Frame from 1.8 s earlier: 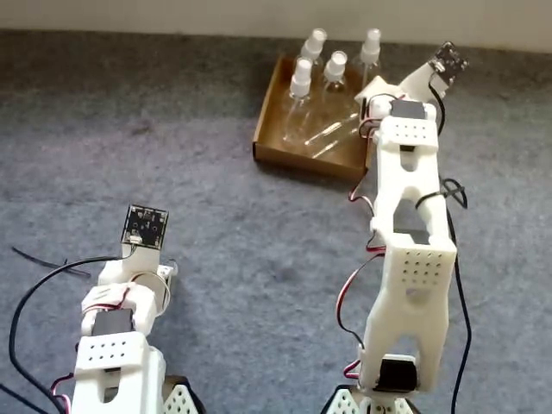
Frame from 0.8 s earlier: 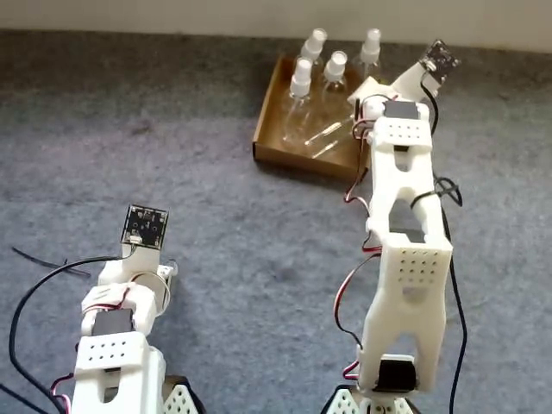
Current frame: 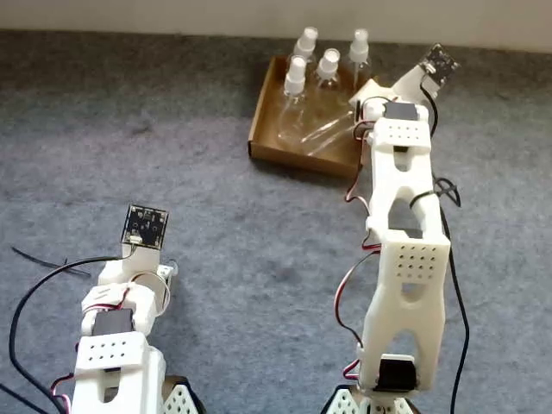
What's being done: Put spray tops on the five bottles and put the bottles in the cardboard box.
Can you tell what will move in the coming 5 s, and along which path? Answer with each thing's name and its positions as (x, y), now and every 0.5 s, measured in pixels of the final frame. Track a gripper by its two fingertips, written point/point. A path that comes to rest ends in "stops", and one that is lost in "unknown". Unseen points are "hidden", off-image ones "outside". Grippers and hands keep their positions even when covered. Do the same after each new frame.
clear plastic bottle: (335, 130) (341, 119) (351, 111) hidden (490, 148) (509, 168) (418, 217) (423, 227) (432, 241) (363, 265) (325, 272)
right gripper: (359, 109)/(369, 123) (365, 95)/(375, 109) (370, 83)/(385, 94) (417, 99)/(433, 101) (482, 112)/(498, 117) (512, 134)/(532, 141) (408, 187)/(430, 185) (411, 194)/(454, 192) (410, 216)/(463, 213) (359, 232)/(397, 237) (316, 254)/(349, 248)

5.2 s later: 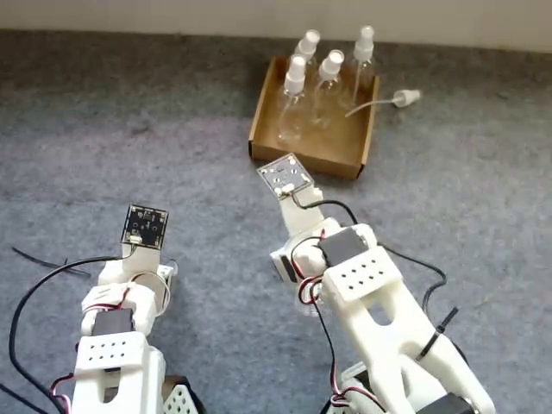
white spray top with tube: (393, 101) (393, 101) (393, 101) (393, 101) (393, 107) hidden hidden hidden (414, 128) (415, 129) (416, 132)
right gripper: (299, 264)/(331, 251) (376, 183)/(405, 186) (410, 116)/(434, 132) (385, 99)/(407, 118) (375, 103)/(395, 120) (380, 107)/(397, 123) (389, 111)/(406, 127) (399, 115)/(415, 132) (417, 120)/(431, 138) (423, 122)/(435, 138) (427, 125)/(435, 137)

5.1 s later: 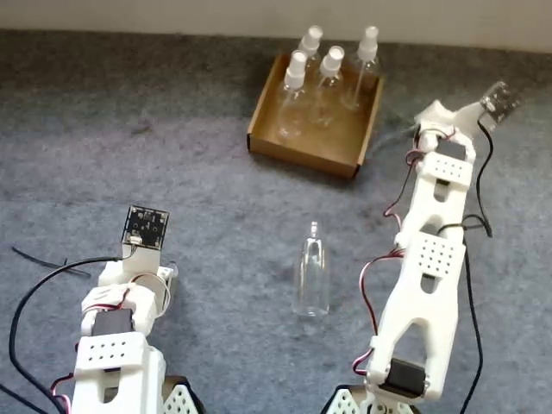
clear plastic bottle: (311, 273) (311, 273) (311, 273) (311, 273) (311, 273) (311, 273) (314, 271) (322, 268) (330, 264) (338, 262) (341, 261)
white spray top with tube: (417, 132) hidden hidden hidden (272, 303) stops
left gripper: (145, 261)/(154, 263) (145, 261)/(154, 263) (145, 261)/(154, 263) (145, 261)/(154, 263) (145, 261)/(154, 263) (145, 261)/(154, 263) (145, 259)/(154, 261) (146, 254)/(156, 256) (148, 248)/(158, 251) (183, 232)/(200, 237) (235, 243)/(259, 248)
right gripper: (428, 125)/(436, 136) (451, 148)/(463, 154) (480, 121)/(493, 126) (338, 217)/(353, 214) (251, 261)/(270, 253) (267, 252)/(297, 243) (299, 271)/(336, 262) (307, 272)/(343, 264) (315, 273)/(349, 265) (324, 275)/(357, 266) (327, 272)/(360, 263)

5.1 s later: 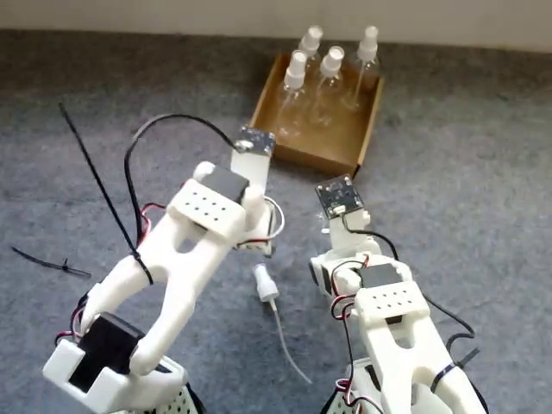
clear plastic bottle: (341, 261) (360, 262) (360, 262) (360, 262) (360, 262) (359, 258) (346, 251) (325, 242) (314, 235) (308, 236) (307, 235)
white spray top with tube: (274, 305) (274, 305) (273, 307) (272, 308) (243, 310) (199, 216) (204, 159) (241, 127) (272, 109) (288, 110) (296, 116)
left gripper: (243, 247)/(268, 253) (249, 268)/(277, 272) (251, 270)/(275, 273) (253, 273)/(273, 274) (244, 273)/(260, 278) (194, 184)/(217, 187) (195, 125)/(223, 129) (229, 87)/(261, 93) (257, 65)/(293, 72) (275, 66)/(310, 74) (283, 73)/(318, 82)
right gripper: (327, 272)/(360, 262) (344, 270)/(378, 263) (344, 270)/(378, 263) (344, 270)/(378, 263) (344, 270)/(378, 263) (344, 266)/(377, 259) (328, 257)/(363, 247) (303, 245)/(341, 231) (290, 237)/(329, 220) (282, 238)/(322, 220) (281, 238)/(322, 221)

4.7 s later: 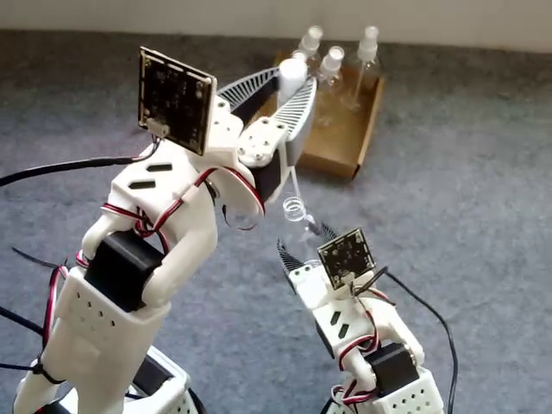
clear plastic bottle: (304, 237) (308, 234) (308, 234) (308, 234) (312, 230) (317, 229) (321, 227) (325, 226) (319, 225) (362, 202) (355, 101)
white spray top with tube: (292, 113) (298, 118) (285, 107) (285, 114) (306, 140) (310, 154) (314, 167) (317, 181) (316, 180) (364, 162) (355, 53)
left gripper: (279, 70)/(314, 78) (285, 76)/(320, 85) (270, 64)/(306, 72) (273, 72)/(308, 79) (298, 103)/(329, 110) (299, 119)/(332, 127) (300, 135)/(335, 144) (301, 151)/(337, 161) (291, 130)/(337, 149) (162, 133)/(210, 142) (108, 220)/(131, 220)
right gripper: (279, 241)/(317, 222) (282, 236)/(325, 221) (282, 236)/(325, 221) (282, 236)/(325, 221) (285, 229)/(331, 215) (288, 227)/(335, 210) (291, 225)/(338, 206) (294, 223)/(342, 201) (286, 226)/(338, 205) (331, 186)/(385, 179) (326, 97)/(378, 89)

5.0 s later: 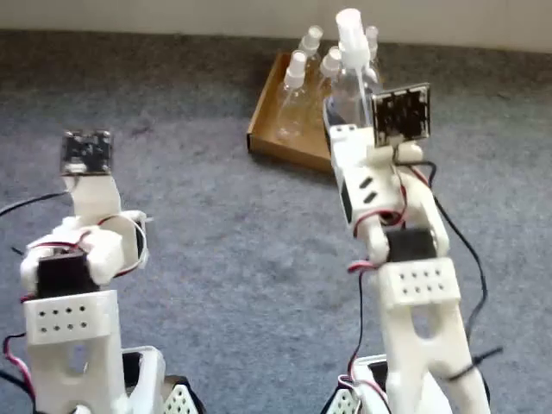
clear plastic bottle: (355, 101) (348, 105) (364, 135) (326, 215) (320, 223) (318, 228) (313, 223) (308, 219) (303, 220) stops
white spray top with tube: (355, 53) (350, 67) (373, 95) (317, 177) (309, 185) (306, 190) (302, 182) (298, 174) (276, 183) stops
left gripper: (108, 220)/(131, 220) (119, 248)/(138, 248) (121, 249)/(140, 249) (122, 250)/(141, 250) (126, 252)/(145, 253) stops
right gripper: (326, 97)/(378, 89) (321, 89)/(371, 87) (338, 122)/(385, 128) (297, 205)/(338, 192) (291, 214)/(333, 203) (292, 224)/(333, 211) (294, 223)/(339, 208) (297, 223)/(344, 204) (303, 222)/(317, 215) (295, 220)/(308, 213) (285, 225)/(307, 212)

